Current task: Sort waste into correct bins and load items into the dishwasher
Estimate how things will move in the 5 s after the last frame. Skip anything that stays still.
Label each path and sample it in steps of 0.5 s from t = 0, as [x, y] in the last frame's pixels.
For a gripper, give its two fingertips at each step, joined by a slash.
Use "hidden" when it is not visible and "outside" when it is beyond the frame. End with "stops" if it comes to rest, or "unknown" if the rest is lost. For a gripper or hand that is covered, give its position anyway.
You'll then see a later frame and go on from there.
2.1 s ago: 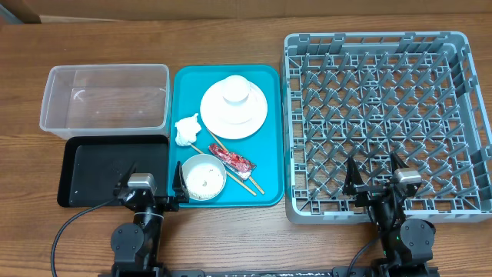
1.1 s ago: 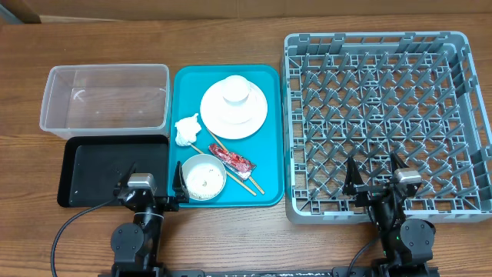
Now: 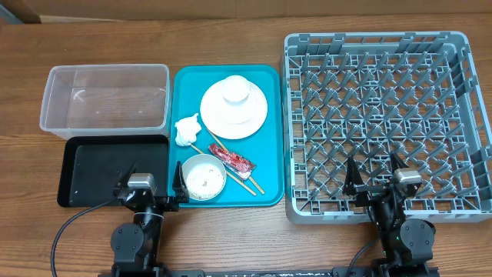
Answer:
robot's left gripper: [139, 163]/[179, 163] [139, 163]/[179, 163] [149, 164]/[182, 161] [181, 168]/[207, 175] [182, 175]/[209, 191] [172, 174]/[205, 179] [179, 183]/[212, 167] [176, 191]/[212, 172] [187, 190]/[230, 186] [202, 183]/[216, 182] [204, 184]/[220, 183]

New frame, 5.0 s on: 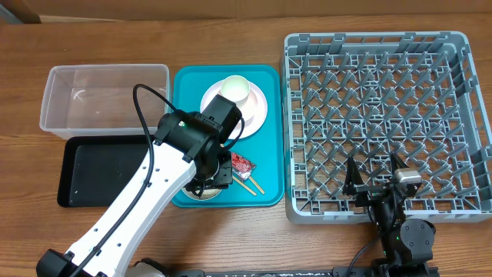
robot's left gripper: [204, 184]/[219, 183] [206, 183]/[224, 181] [210, 177]/[227, 176] [214, 173]/[228, 172] [215, 169]/[226, 168] [222, 172]/[232, 172] [221, 176]/[229, 176] [224, 173]/[224, 173] [214, 160]/[226, 161] [213, 166]/[227, 167] [218, 174]/[229, 175]

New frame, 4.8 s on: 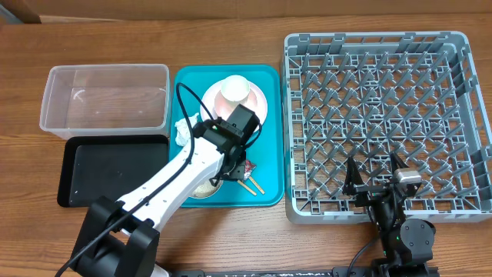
white bowl: [203, 177] [203, 177] [203, 177] [202, 177] [199, 179] [197, 177] [191, 167] [168, 163] [144, 160] [133, 155] [115, 152]
white rice: [204, 181] [204, 181] [204, 181] [203, 181] [200, 182] [197, 181] [192, 172] [168, 167] [140, 167] [127, 168] [112, 185]
robot's left gripper: [217, 171]/[228, 172] [218, 178]/[227, 178] [219, 181]/[225, 181] [220, 181]/[224, 181] [222, 180]/[222, 180] [219, 182]/[219, 182] [219, 171]/[219, 171] [192, 161]/[192, 161] [160, 151]/[160, 151] [136, 146]/[136, 146] [114, 146]/[114, 146]

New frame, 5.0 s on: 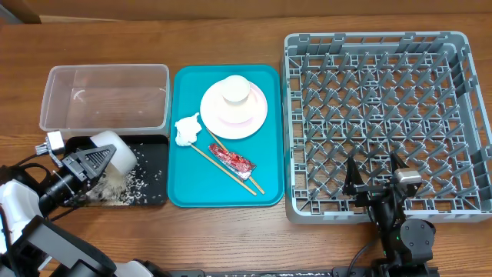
white bowl: [115, 152] [116, 150] [117, 149] [120, 154] [128, 165] [141, 165] [171, 149] [192, 165] [195, 179] stops
robot's left gripper: [114, 146]/[114, 146] [111, 141]/[111, 141] [111, 141]/[111, 141] [112, 143]/[112, 143] [123, 155]/[123, 155] [138, 158]/[138, 158] [173, 135]/[173, 135] [214, 168]/[214, 168] [220, 183]/[220, 183] stops

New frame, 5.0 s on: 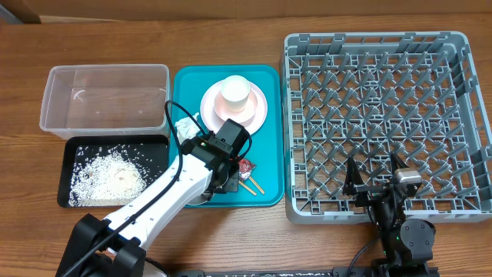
robot's left gripper: [219, 184]/[219, 184] [208, 190]/[222, 191] [189, 137]/[210, 135] [183, 125]/[200, 124] [183, 134]/[201, 135] [181, 131]/[200, 132] [179, 131]/[201, 132] [181, 137]/[201, 138] [188, 139]/[189, 140] [180, 99]/[181, 99] [122, 106]/[122, 106]

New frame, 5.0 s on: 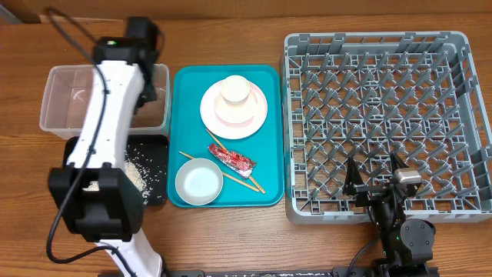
crumpled white napkin: hidden hidden [104, 108] [113, 115] stops
robot's left gripper: [122, 106]/[122, 106] [104, 106]/[104, 106] [99, 107]/[115, 100] [124, 113]/[143, 103] [218, 136]/[218, 136] [248, 162]/[254, 161] [246, 153]/[248, 153] [236, 159]/[247, 156] [234, 165]/[249, 161] [234, 164]/[250, 160] [233, 166]/[255, 160]

